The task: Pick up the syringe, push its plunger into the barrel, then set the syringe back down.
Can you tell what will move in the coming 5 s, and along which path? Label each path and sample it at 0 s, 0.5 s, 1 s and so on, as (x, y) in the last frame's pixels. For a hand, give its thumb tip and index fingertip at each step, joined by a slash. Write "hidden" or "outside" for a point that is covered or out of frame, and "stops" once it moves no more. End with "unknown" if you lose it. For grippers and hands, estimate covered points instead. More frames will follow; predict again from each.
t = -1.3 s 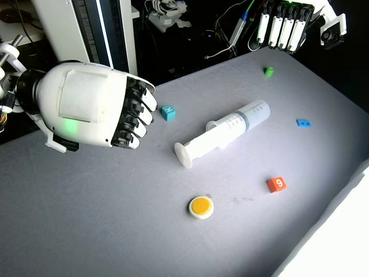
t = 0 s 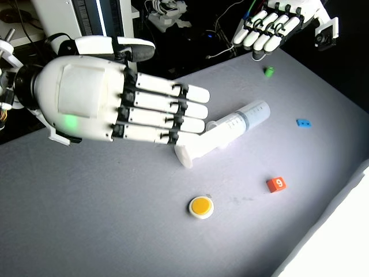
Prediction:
large translucent plastic syringe: (224, 132) (224, 132) (224, 132) (224, 132) (225, 133) (224, 133) (224, 133) (220, 131) (220, 125) (227, 113) (230, 111)
left robot hand: (154, 50)/(208, 96) (152, 46)/(207, 89) (150, 42)/(207, 83) (148, 38)/(206, 76) (149, 35)/(207, 75) (149, 33)/(208, 72) (149, 32)/(208, 71) (149, 31)/(208, 71) (149, 29)/(210, 69) (169, 10)/(236, 87) (178, 22)/(236, 106)
right robot hand: (256, 57)/(235, 44) (249, 68)/(246, 72) (241, 79)/(256, 99) (234, 90)/(266, 126) (224, 96)/(251, 134) (220, 104)/(245, 141) (220, 112)/(241, 146) (218, 113)/(234, 142) (216, 104)/(233, 132) (220, 87)/(237, 123) (221, 85)/(243, 122)

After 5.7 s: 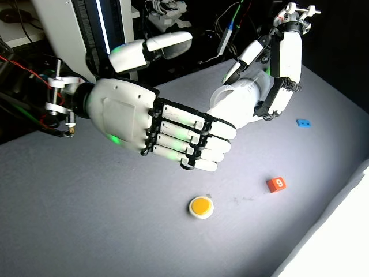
large translucent plastic syringe: (234, 108) (236, 106) (238, 104) (242, 100) (246, 97) (246, 98) (243, 99) (231, 114) (229, 123) (232, 129) (232, 128)
left robot hand: (191, 39)/(235, 133) (194, 36)/(229, 121) (201, 38)/(233, 112) (211, 35)/(238, 104) (215, 27)/(244, 97) (204, 19)/(245, 90) (180, 22)/(233, 79) (166, 55)/(214, 107) (158, 53)/(207, 97) (166, 58)/(211, 109) (169, 60)/(208, 110)
right robot hand: (223, 84)/(251, 119) (227, 85)/(250, 119) (228, 86)/(249, 119) (227, 85)/(247, 117) (228, 84)/(247, 117) (228, 83)/(246, 118) (226, 82)/(243, 119) (217, 102)/(232, 130) (215, 112)/(230, 139) (208, 111)/(249, 157) (212, 93)/(249, 137)

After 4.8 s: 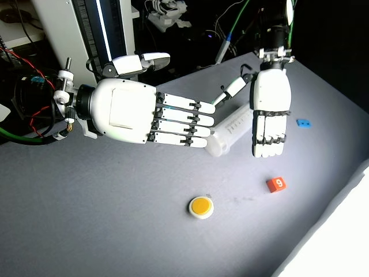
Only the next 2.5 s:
left robot hand: (170, 58)/(214, 109) (168, 64)/(198, 111) (169, 63)/(165, 103) (168, 88)/(162, 103) (168, 93)/(161, 103) (169, 89)/(162, 100)
right robot hand: (211, 106)/(256, 156) (214, 74)/(239, 107) (211, 34)/(232, 57) (243, 42)/(242, 50) (253, 42)/(245, 47) (254, 42)/(244, 44)

